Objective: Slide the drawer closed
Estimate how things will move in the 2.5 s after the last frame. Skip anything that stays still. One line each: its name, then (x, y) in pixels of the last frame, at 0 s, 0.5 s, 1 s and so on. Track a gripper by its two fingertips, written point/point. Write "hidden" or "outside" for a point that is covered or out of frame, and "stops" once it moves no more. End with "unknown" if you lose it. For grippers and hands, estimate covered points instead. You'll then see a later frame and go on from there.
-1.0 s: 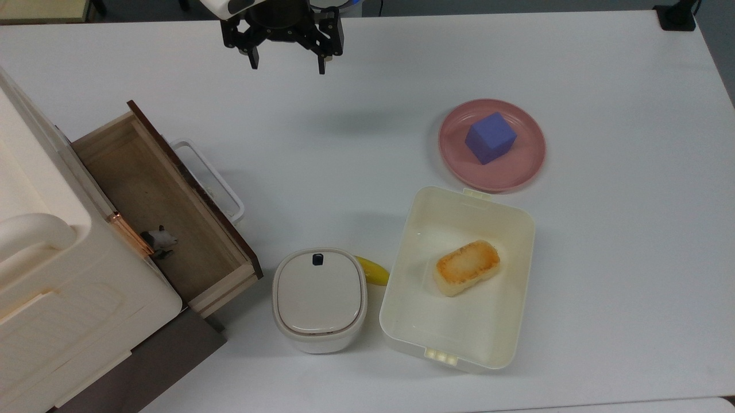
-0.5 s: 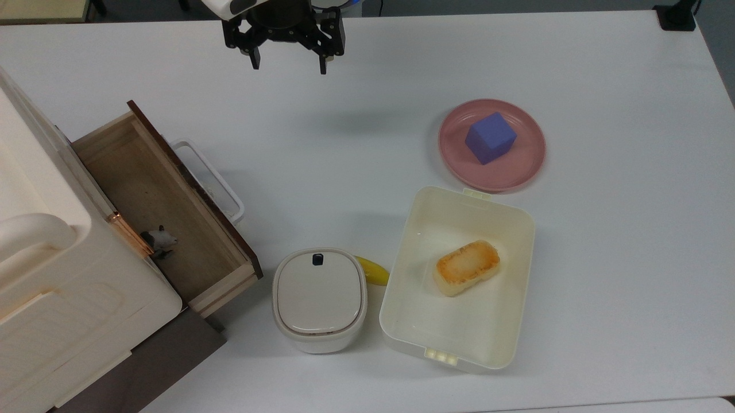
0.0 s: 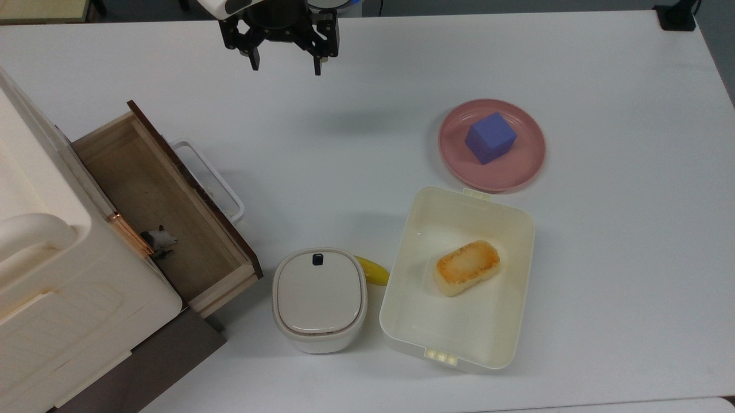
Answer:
wooden drawer with white handle: (156, 215) (156, 215) (156, 215) (126, 232) (94, 251) (94, 251)
gripper: (260, 66)/(317, 70) (288, 80)/(295, 82) (270, 161)/(271, 161) (206, 202)/(206, 203) (165, 216)/(166, 217) (202, 129)/(235, 143)

